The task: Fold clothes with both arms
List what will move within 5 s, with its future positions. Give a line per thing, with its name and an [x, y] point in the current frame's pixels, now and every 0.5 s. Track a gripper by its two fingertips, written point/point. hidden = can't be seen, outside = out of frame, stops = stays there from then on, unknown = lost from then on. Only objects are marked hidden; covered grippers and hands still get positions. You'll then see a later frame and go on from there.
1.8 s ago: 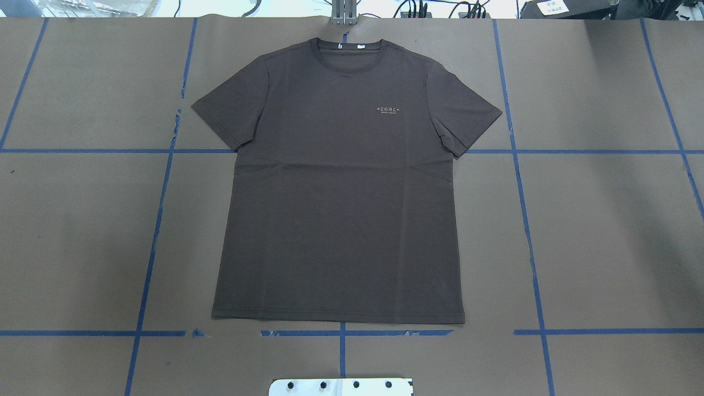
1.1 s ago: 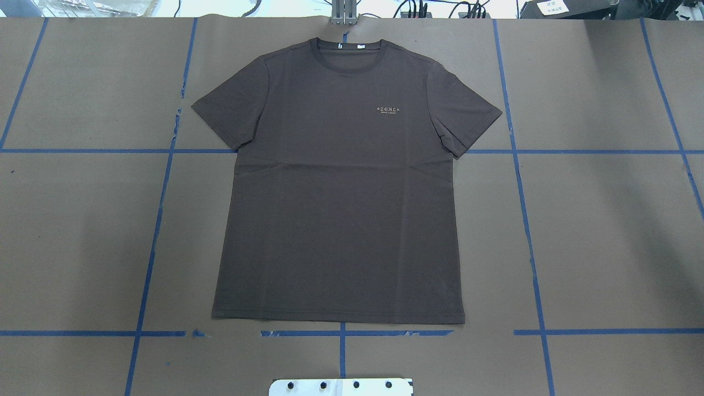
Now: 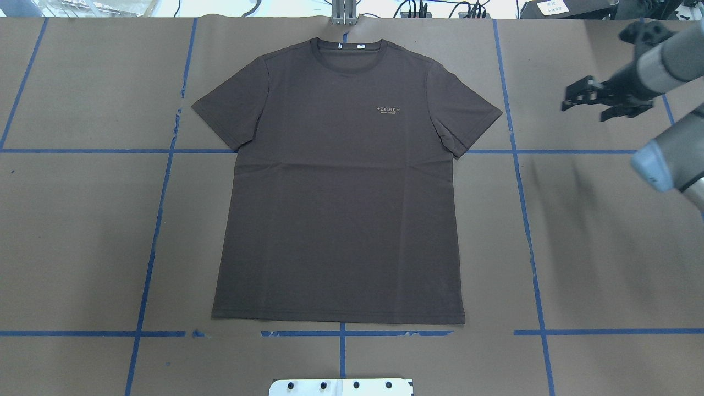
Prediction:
robot's right gripper: [561, 109]/[597, 118] [500, 105]/[530, 113] [484, 100]/[512, 107] [485, 103]/[504, 108] [487, 106]/[505, 111] [487, 112]/[504, 116] [490, 113]/[493, 114] [484, 110]/[485, 110] [468, 99]/[468, 99] [436, 90]/[437, 91] [412, 92]/[413, 92]

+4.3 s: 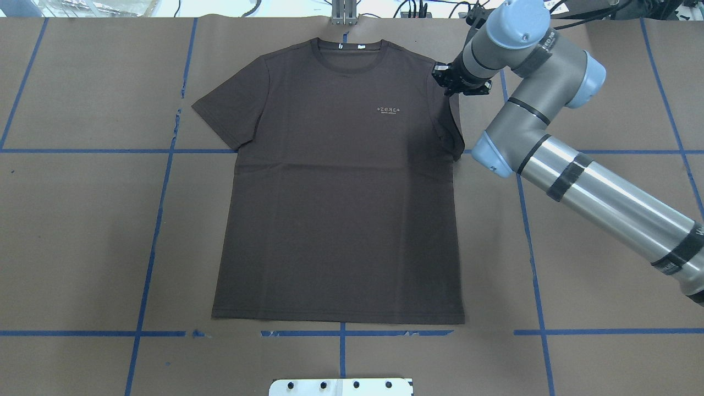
robot's left gripper: outside outside outside [41, 97]/[77, 100] [118, 95]/[154, 92] [148, 98]/[183, 94] [173, 100]/[204, 97] [185, 101]/[209, 99] [187, 101]/[211, 99] [189, 103]/[211, 101] [193, 106]/[211, 104]
robot's right gripper: [448, 93]/[449, 94] [421, 87]/[422, 88] [392, 95]/[408, 100] [386, 80]/[423, 95] [469, 73]/[505, 94] [531, 83]/[566, 107] [540, 86]/[574, 110] stops

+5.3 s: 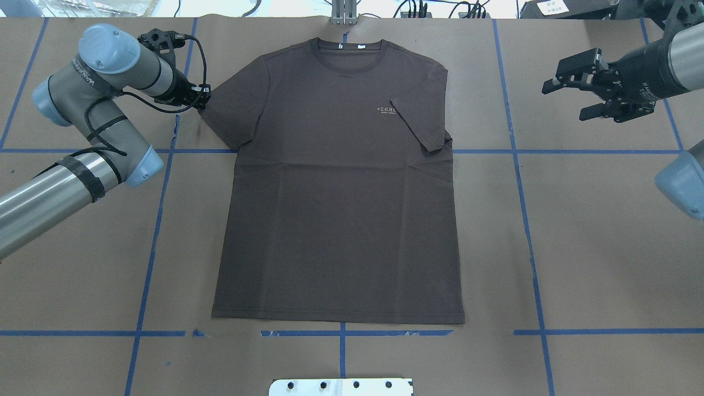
robot's left gripper: [198, 107]/[207, 106] [212, 103]/[212, 103] [284, 104]/[284, 104] [308, 112]/[313, 110] [304, 133]/[330, 120] [282, 150]/[307, 136] [278, 147]/[303, 135] [277, 148]/[303, 136] [277, 149]/[303, 136] [276, 149]/[302, 136] [275, 156]/[302, 142]
robot's right gripper: [544, 90]/[578, 115] [543, 90]/[578, 115] [545, 91]/[579, 115] [541, 96]/[575, 120] [476, 147]/[512, 172] [424, 263]/[465, 289] [427, 306]/[461, 330] [436, 303]/[466, 324] [440, 303]/[469, 323] [452, 308]/[458, 312] [451, 303]/[452, 304]

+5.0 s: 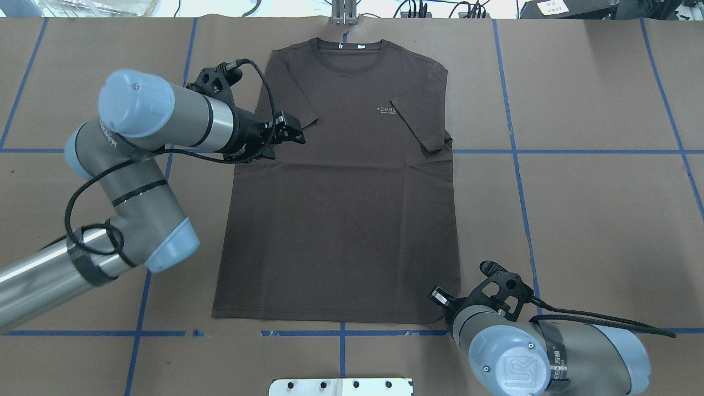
dark brown T-shirt: [344, 187] [343, 186] [343, 185] [343, 185] [343, 185] [343, 185] [343, 185] [346, 188] [350, 200] [359, 215] [357, 181]
robot's left gripper: [275, 156]/[302, 142] [223, 243]/[252, 228] [205, 272]/[235, 259] [210, 295]/[240, 283] [211, 304]/[240, 292] [211, 311]/[238, 299] [218, 312]/[227, 308] [231, 316]/[232, 315] [240, 325]/[241, 324] [245, 327]/[246, 326] [248, 218]/[249, 218]
robot's right gripper: [451, 303]/[452, 304] [445, 294]/[446, 294] [447, 286]/[448, 287] [447, 285]/[448, 286] [447, 285]/[448, 285] [447, 285]/[448, 285] [446, 284]/[447, 285] [448, 279]/[449, 280] [467, 308]/[468, 309] [474, 311]/[476, 312] [440, 206]/[441, 207]

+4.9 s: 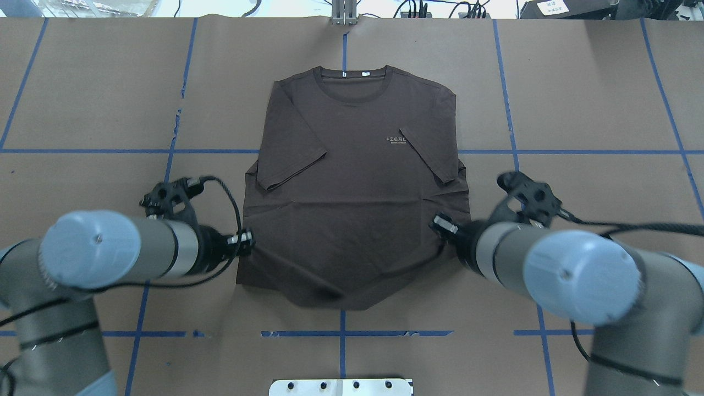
dark brown T-shirt: [357, 187] [356, 166] [354, 146] stops
robot's left gripper: [247, 250]/[248, 250] [246, 150]/[247, 149] [250, 107]/[251, 107] [250, 92]/[251, 92] [244, 90]/[253, 87] [252, 83]/[264, 79] [261, 83]/[273, 79] stops
robot's right gripper: [446, 236]/[447, 236] [448, 152]/[449, 153] [458, 105]/[459, 106] [457, 89]/[458, 90] [455, 87]/[457, 88] [450, 87]/[465, 97] [448, 120]/[470, 141] [451, 156]/[474, 179] [453, 181]/[474, 201] [469, 196]/[471, 198] [465, 198]/[465, 198]

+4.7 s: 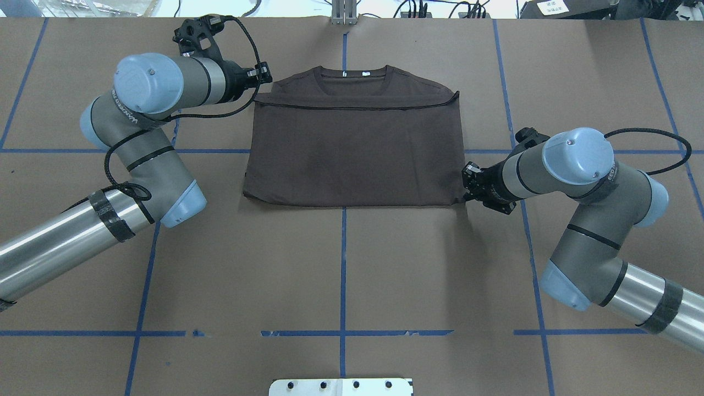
dark brown T-shirt: [355, 141] [358, 144] [363, 149] [395, 197] [409, 235] [410, 250] stops
robot's left gripper: [257, 82]/[270, 77] [257, 80]/[269, 76] [258, 80]/[270, 75] [260, 79]/[273, 75] [278, 94]/[290, 89] [300, 132]/[313, 126] [307, 171]/[322, 163] [283, 203]/[303, 195] [273, 227]/[293, 219] [272, 232]/[291, 225] [275, 219]/[279, 217]
robot's right gripper: [467, 197]/[467, 197] [466, 200]/[466, 200] [477, 207]/[477, 207] [498, 276]/[498, 276] [477, 378]/[477, 378] outside [476, 358]/[513, 382] [489, 223]/[523, 256] [490, 194]/[522, 226] stops

